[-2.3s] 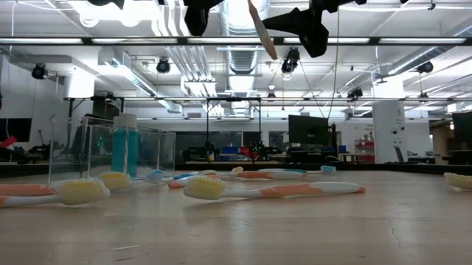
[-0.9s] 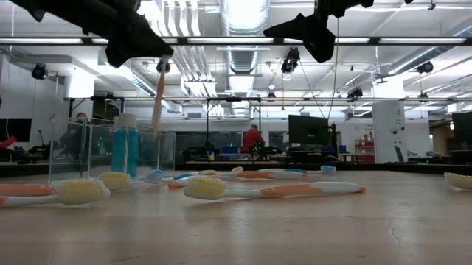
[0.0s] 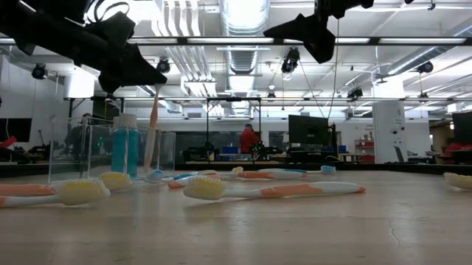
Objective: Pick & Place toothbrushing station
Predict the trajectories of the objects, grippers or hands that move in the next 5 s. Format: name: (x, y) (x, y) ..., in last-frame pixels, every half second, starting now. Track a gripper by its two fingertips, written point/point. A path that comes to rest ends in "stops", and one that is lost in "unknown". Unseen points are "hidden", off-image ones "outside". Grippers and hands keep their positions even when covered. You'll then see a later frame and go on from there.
orange and white toothbrush: (153, 125) (153, 125) (157, 128) (144, 131) (133, 133) stops
robot's left gripper: (163, 79)/(164, 77) (162, 80)/(163, 78) (161, 81)/(164, 77) (162, 64)/(167, 60) (181, 3)/outside (189, 3)/outside (188, 3)/outside (187, 8)/outside stops
robot's right gripper: outside/(265, 33) (261, 0)/(265, 33) (261, 1)/(265, 33) (261, 2)/(266, 34) (261, 2)/(266, 34) outside/(268, 34) (332, 70)/(355, 99) (435, 120)/(469, 131) (438, 135)/(466, 141) (442, 153)/(471, 160) outside

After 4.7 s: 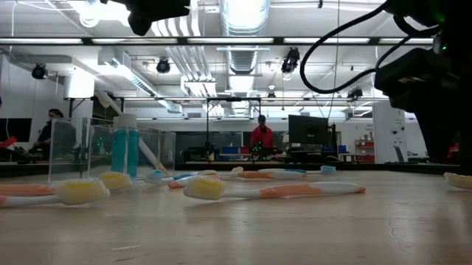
orange and white toothbrush: (461, 181) (464, 181) (468, 179) (467, 179) (447, 166) (385, 147) (338, 181) stops
robot's right gripper: (440, 164)/(469, 172) outside outside outside (426, 163)/(426, 163) (345, 96)/(345, 96) (319, 48)/(319, 48) (314, 76)/(320, 82) (294, 84)/(310, 96) (333, 107)/(349, 120) (344, 147)/(365, 160)

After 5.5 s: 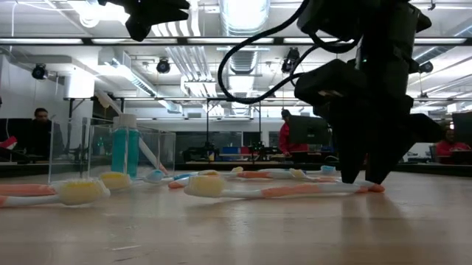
orange and white toothbrush: (338, 181) (336, 179) (327, 177) (310, 122) hidden hidden hidden hidden hidden hidden hidden
robot's left gripper: (186, 15)/(187, 6) (186, 15)/(187, 6) (186, 15)/(187, 6) (186, 15)/(187, 6) outside outside outside outside outside outside outside
robot's right gripper: (351, 187)/(371, 192) (376, 192)/(377, 192) (363, 185)/(364, 185) (347, 148)/(348, 149) (293, 32)/(293, 32) outside outside outside outside outside outside

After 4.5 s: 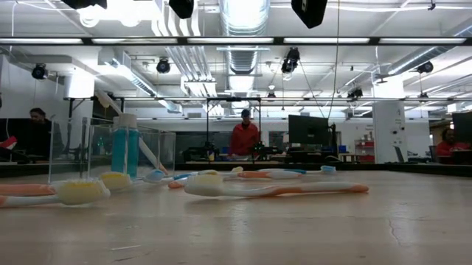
orange and white toothbrush: hidden hidden hidden hidden hidden hidden (266, 1) (263, 1) (260, 1) (254, 6) (235, 29)
robot's right gripper: outside outside outside outside outside outside outside outside outside outside outside/(258, 4)

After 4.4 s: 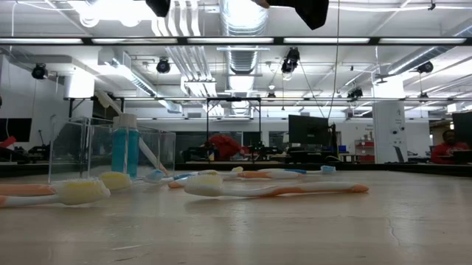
orange and white toothbrush: (258, 1) (239, 24) (219, 47) (199, 67) (174, 76) (156, 92) (149, 110) (147, 124) (151, 127) (165, 131) (169, 132)
robot's left gripper: outside outside outside (185, 26)/(186, 24) (165, 31)/(165, 30) (152, 42)/(153, 41) (154, 58)/(155, 57) (157, 76)/(157, 75) (157, 78)/(158, 77) (158, 74)/(161, 71) (179, 15)/(183, 8)
robot's right gripper: outside outside/(258, 2) outside/(264, 20) (261, 9)/(271, 33) (262, 13)/(271, 35) stops

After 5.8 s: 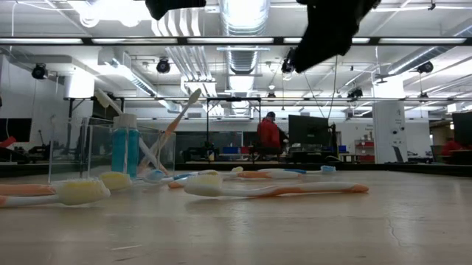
orange and white toothbrush: (254, 175) (254, 175) (254, 175) (254, 175) (254, 175) (254, 175) (255, 173) (256, 150) (264, 82) (278, 23) (280, 5)
robot's left gripper: (203, 3)/outside outside outside outside outside outside outside outside outside outside outside
robot's right gripper: (294, 66)/(298, 72) (306, 105)/(306, 105) (298, 132)/(295, 129) (300, 143)/(298, 140) (288, 162)/(287, 157) (283, 184)/(283, 178) (289, 183)/(289, 182) (283, 161)/(283, 161) (280, 84)/(280, 85) (290, 28)/(290, 29) (277, 8)/(277, 9)

